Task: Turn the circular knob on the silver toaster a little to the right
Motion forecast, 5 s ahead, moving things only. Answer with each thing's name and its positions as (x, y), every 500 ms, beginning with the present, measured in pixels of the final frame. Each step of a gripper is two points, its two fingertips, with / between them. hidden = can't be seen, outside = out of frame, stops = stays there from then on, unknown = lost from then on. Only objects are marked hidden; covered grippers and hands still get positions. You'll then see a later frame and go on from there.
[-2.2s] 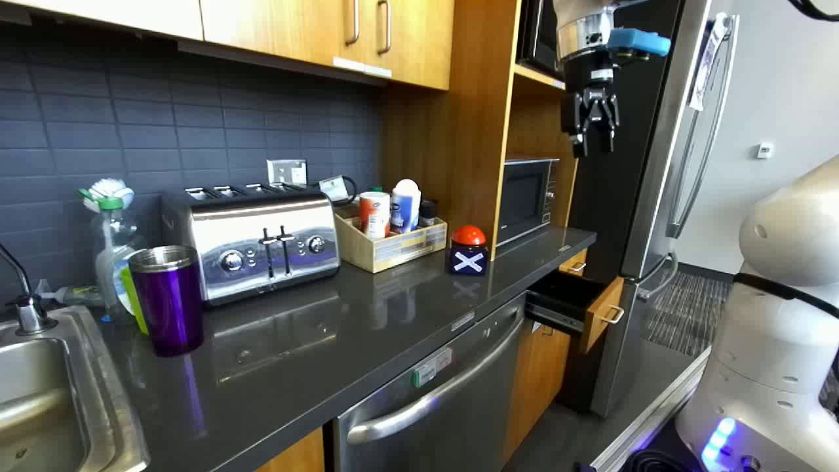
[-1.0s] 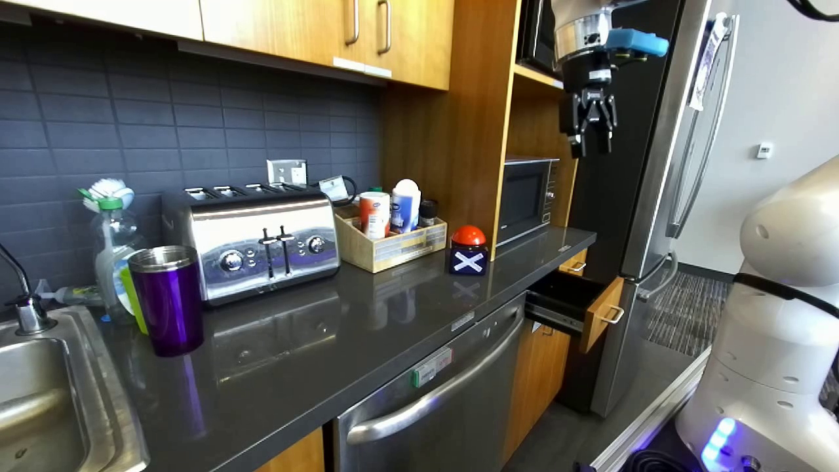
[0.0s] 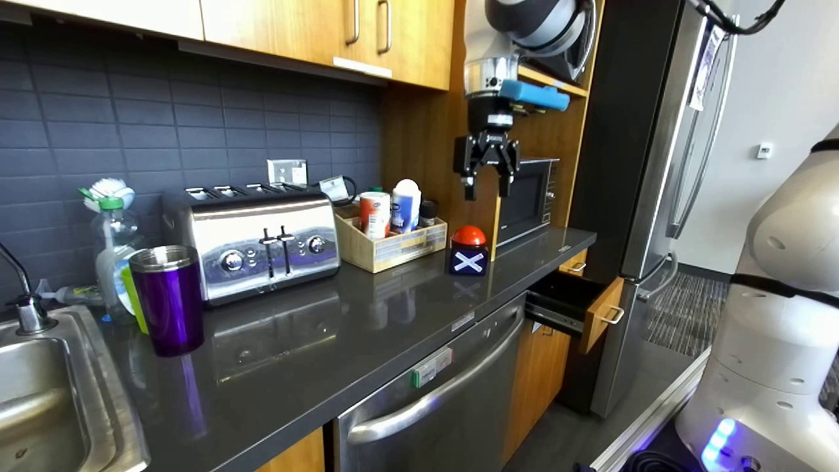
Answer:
gripper: (503, 197)/(472, 200) (468, 207)/(436, 209) (433, 207)/(401, 207) (393, 213)/(358, 208) (379, 228)/(341, 213) (378, 229)/(346, 205) (370, 230)/(343, 200) (365, 233)/(340, 202) (354, 244)/(331, 214) (351, 244)/(330, 213) (321, 247)/(299, 212)

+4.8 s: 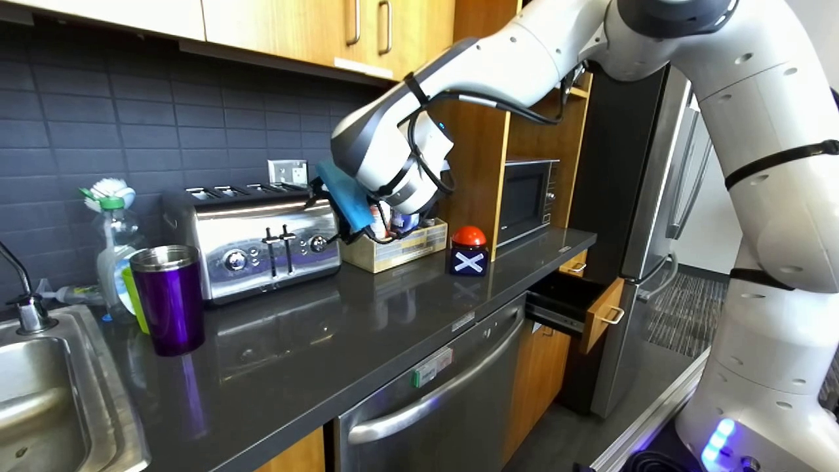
gripper: (331, 240)/(309, 207) (332, 273)/(310, 238) (339, 269)/(315, 235) (343, 260)/(319, 228) (345, 257)/(320, 226) (340, 257)/(317, 226) (335, 259)/(314, 230) (321, 248)/(313, 237) (318, 246)/(313, 239) (324, 256)/(309, 237) (334, 268)/(309, 237)

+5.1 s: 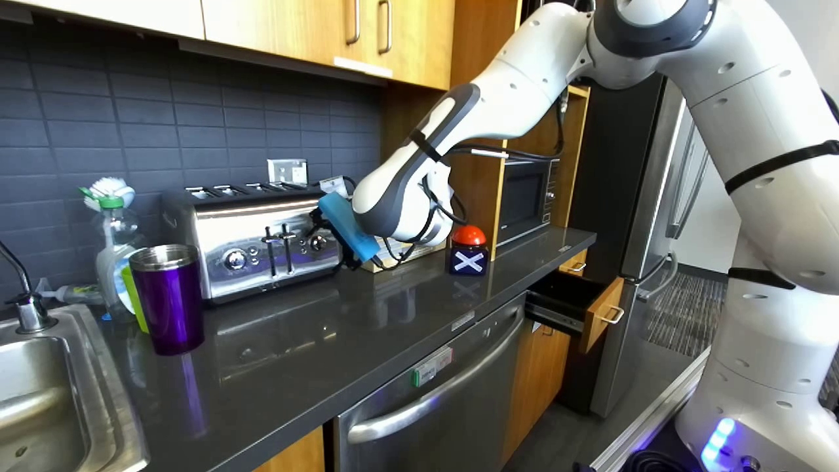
gripper: (334, 268)/(309, 237) (334, 267)/(309, 237) (324, 260)/(298, 228) (329, 262)/(304, 231) (333, 264)/(308, 234) (335, 265)/(310, 235) (332, 263)/(311, 237) (325, 253)/(313, 237) (320, 247)/(314, 238) (321, 248)/(313, 237) (333, 263)/(313, 237)

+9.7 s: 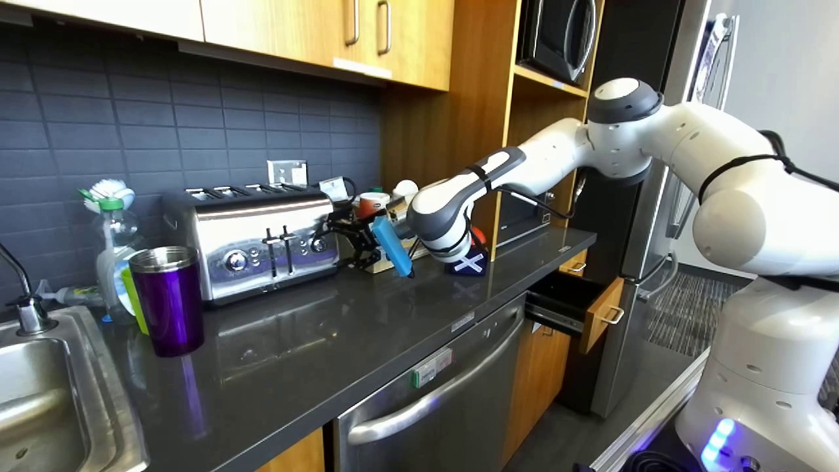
gripper: (337, 265)/(317, 237) (337, 266)/(317, 239) (334, 269)/(314, 241) (329, 279)/(308, 250) (329, 277)/(308, 249) (328, 279)/(305, 251) (327, 270)/(305, 242) (331, 260)/(309, 233) (324, 256)/(310, 240) (323, 257)/(311, 243) (332, 261)/(310, 234)

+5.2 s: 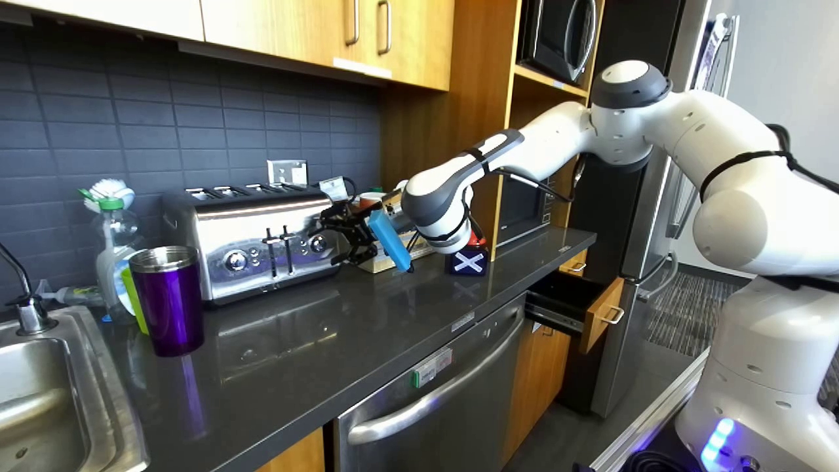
gripper: (332, 261)/(310, 235) (322, 254)/(313, 243) (322, 254)/(313, 243) (322, 254)/(313, 243) (321, 254)/(313, 242) (321, 258)/(313, 245) (321, 279)/(311, 267) (329, 288)/(316, 278) (345, 299)/(328, 292) (387, 300)/(367, 300) (456, 259)/(440, 264)

